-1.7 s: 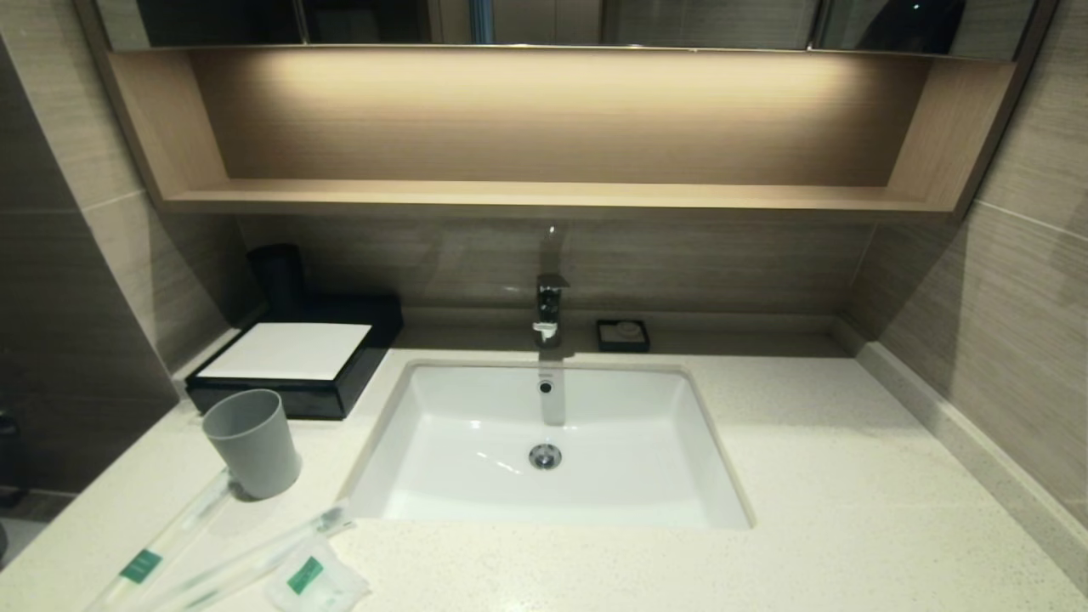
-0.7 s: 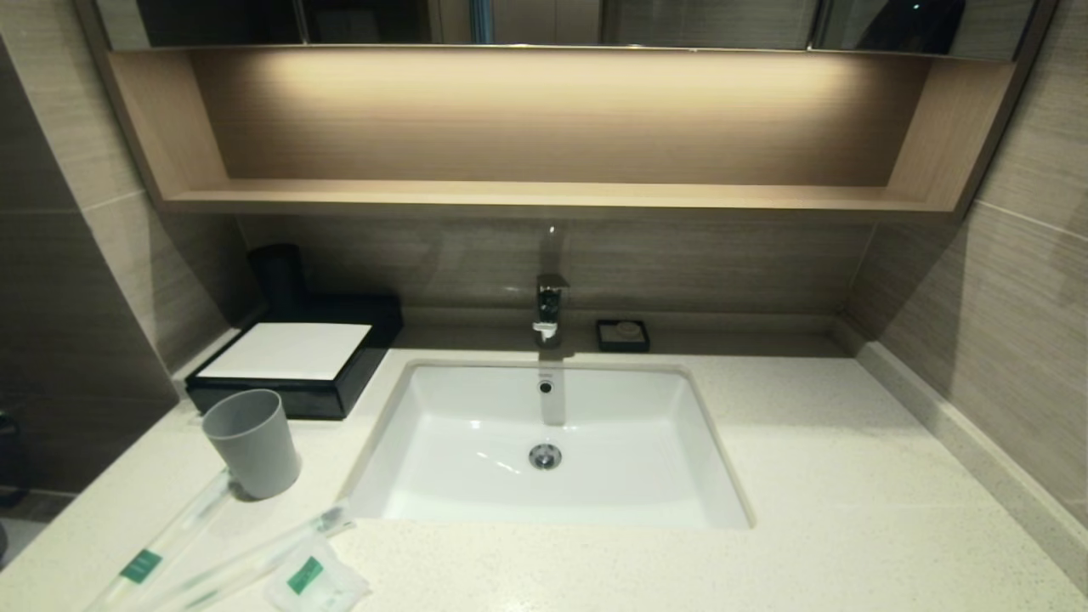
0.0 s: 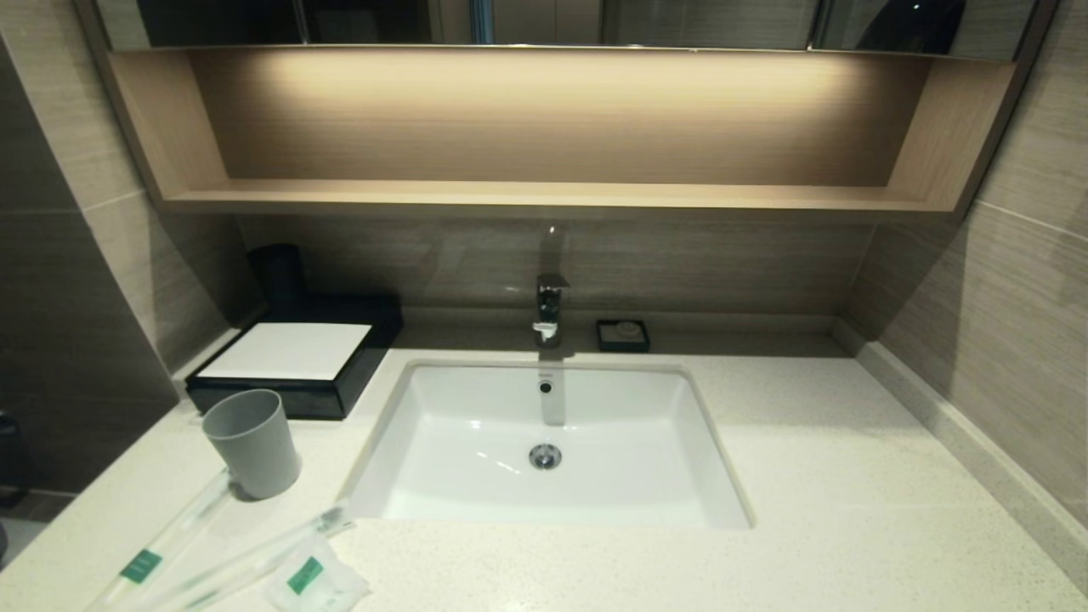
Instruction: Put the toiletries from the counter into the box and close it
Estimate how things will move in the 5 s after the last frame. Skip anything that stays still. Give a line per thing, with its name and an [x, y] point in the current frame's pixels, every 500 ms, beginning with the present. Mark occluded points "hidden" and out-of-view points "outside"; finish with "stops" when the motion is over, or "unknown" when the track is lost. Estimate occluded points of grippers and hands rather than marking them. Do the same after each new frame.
robot's left gripper: outside outside outside [45, 475] [69, 510] [82, 508] [107, 507] [135, 510] [171, 499] [202, 480] [215, 479]

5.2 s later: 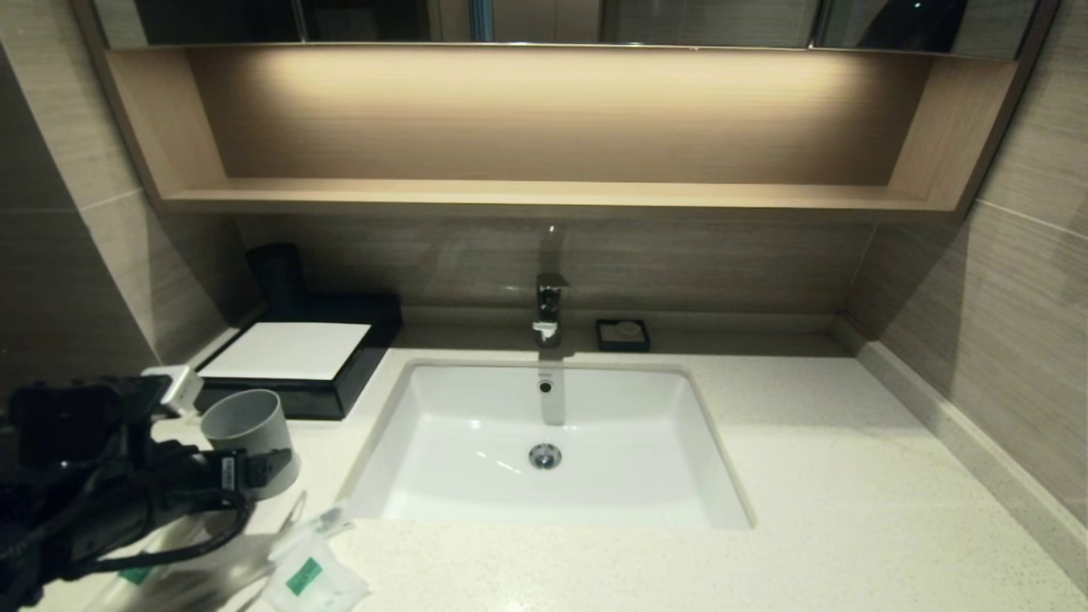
gray cup: [252, 444] [252, 444] [252, 444] [252, 444] [252, 444] [253, 443] [256, 439] [249, 432] [237, 417] [210, 369] [206, 316]
robot's left gripper: [222, 469] [229, 470] [232, 464] [237, 463] [241, 457] [245, 458] [247, 460] [244, 450] [224, 435] [203, 386] [186, 322]

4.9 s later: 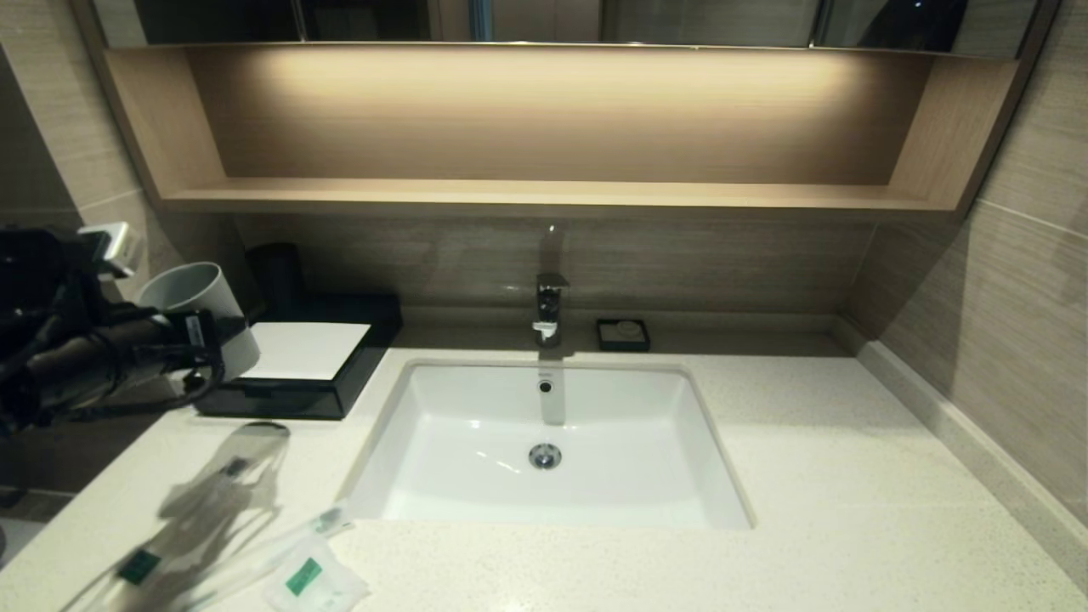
gray cup: [197, 321] [232, 301] [258, 292] [270, 301] [280, 309] [283, 309] [288, 311] [292, 315] stops
robot's left gripper: [188, 335] [215, 292] [246, 299] [260, 306] [268, 314] [273, 315] [279, 312] [281, 319] [284, 321] stops

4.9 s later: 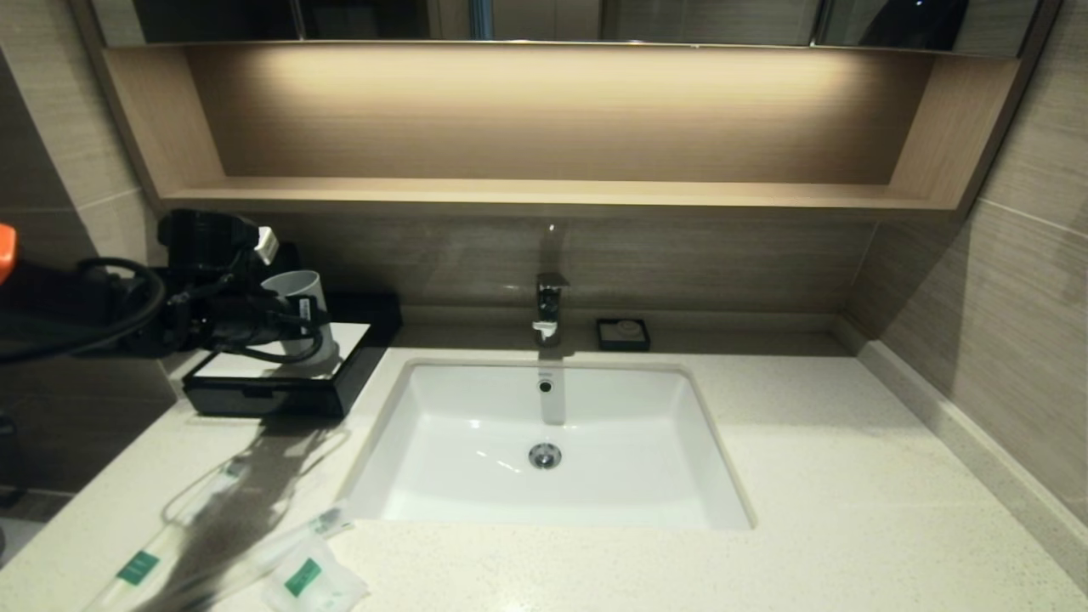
robot's left gripper: [289, 322] [291, 327] [293, 329] [295, 330] [295, 330] [295, 330] [295, 331] [285, 323] [257, 329] [240, 350] [242, 372]

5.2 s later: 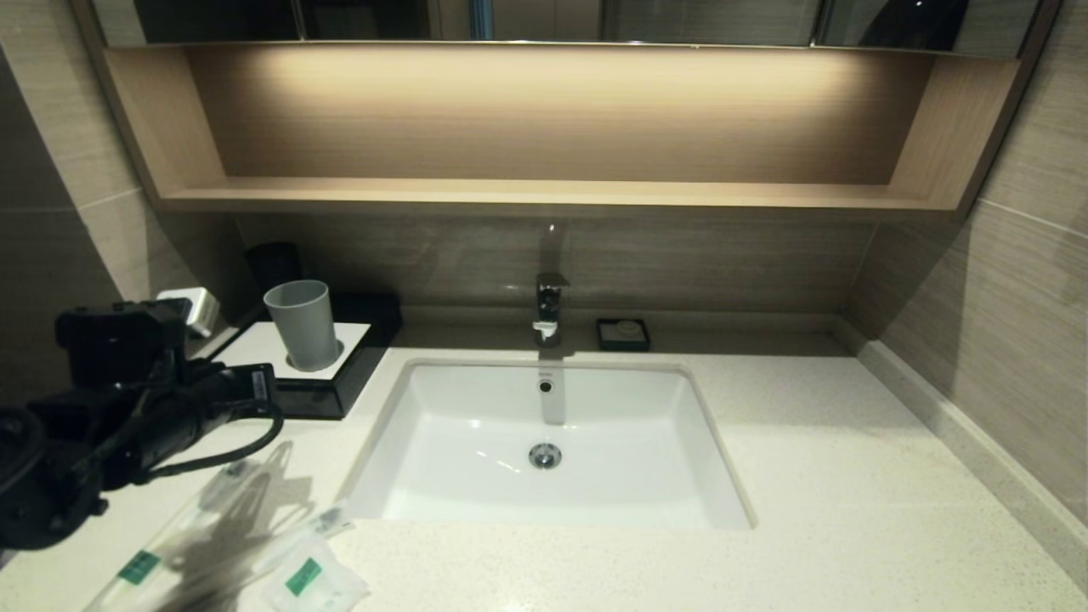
robot's left gripper: [244, 380] [251, 387] [254, 393] [255, 391] [261, 394] [267, 390] [269, 390] [270, 386] [271, 379] [278, 372] [285, 367]

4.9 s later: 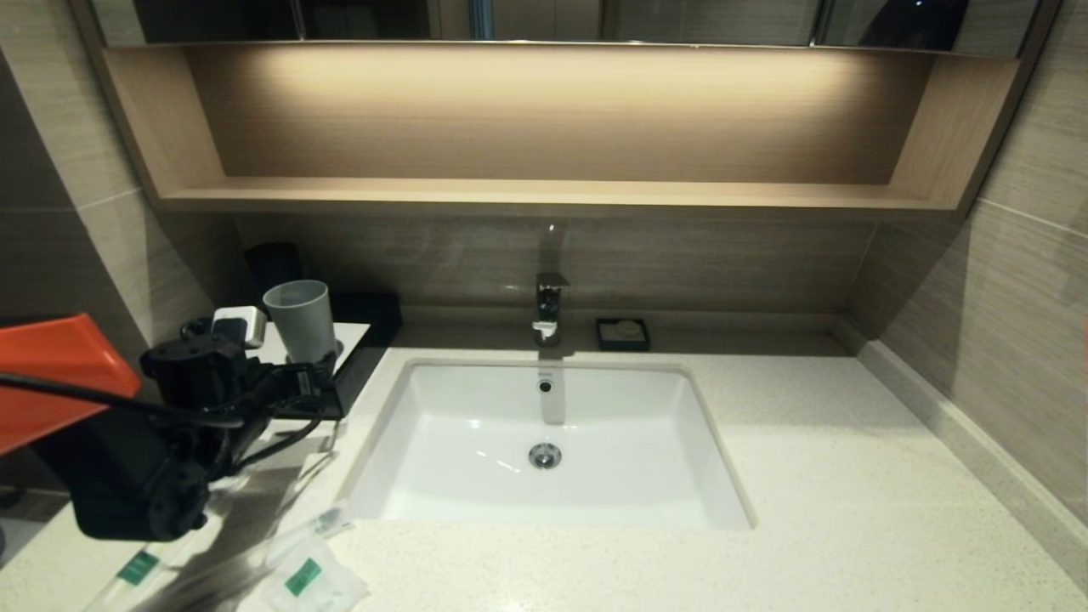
gray cup: [301, 325] [301, 325] [301, 325] [301, 325] [301, 325] [301, 325] [301, 325] [300, 324] [296, 322] [289, 309] [290, 288]
robot's left gripper: [284, 368] [291, 365] [296, 360] [299, 356] [304, 352] [306, 349] [308, 346] [306, 343] [305, 340] [302, 329] [300, 306]

